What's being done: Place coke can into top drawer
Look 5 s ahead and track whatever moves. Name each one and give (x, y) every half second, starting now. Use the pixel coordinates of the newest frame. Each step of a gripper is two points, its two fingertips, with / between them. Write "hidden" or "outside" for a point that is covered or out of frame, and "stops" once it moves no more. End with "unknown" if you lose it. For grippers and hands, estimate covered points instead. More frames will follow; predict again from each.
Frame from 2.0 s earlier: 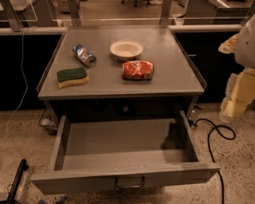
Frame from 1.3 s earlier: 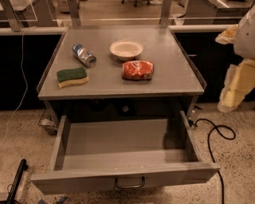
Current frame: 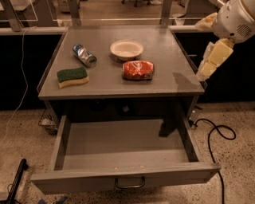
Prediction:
robot gripper with yellow fingers: (200, 78)/(196, 26) (184, 70)/(183, 26) (165, 67)/(168, 30) (159, 70)/(164, 39) (155, 74)/(161, 47) (149, 77)/(156, 51) (143, 80)/(149, 56) (139, 82)/(146, 60) (138, 81)/(143, 62) (138, 80)/(142, 64) (137, 79)/(141, 66)

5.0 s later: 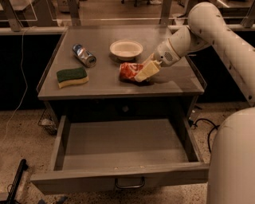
red coke can: (135, 73) (138, 68) (147, 62) (158, 62) (167, 67) (168, 73) (169, 79) (157, 103) (145, 126) (141, 127) (137, 129)
robot gripper with yellow fingers: (137, 79)/(141, 66) (140, 75)/(143, 61) (149, 69)/(152, 55) (160, 70)/(163, 54) (170, 76)/(173, 59) (171, 83)/(174, 65) (172, 90)/(175, 71) (160, 114)/(164, 94) (148, 137)/(153, 117) (143, 139)/(148, 120) (138, 140)/(144, 122)

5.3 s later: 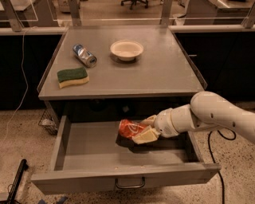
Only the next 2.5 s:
red coke can: (135, 131) (137, 130) (136, 134) (134, 138) stops
robot gripper with yellow fingers: (135, 140)/(141, 124) (137, 139)/(142, 123) (137, 142)/(142, 127) (135, 146)/(142, 131) (136, 145)/(142, 130) (136, 144)/(142, 129)

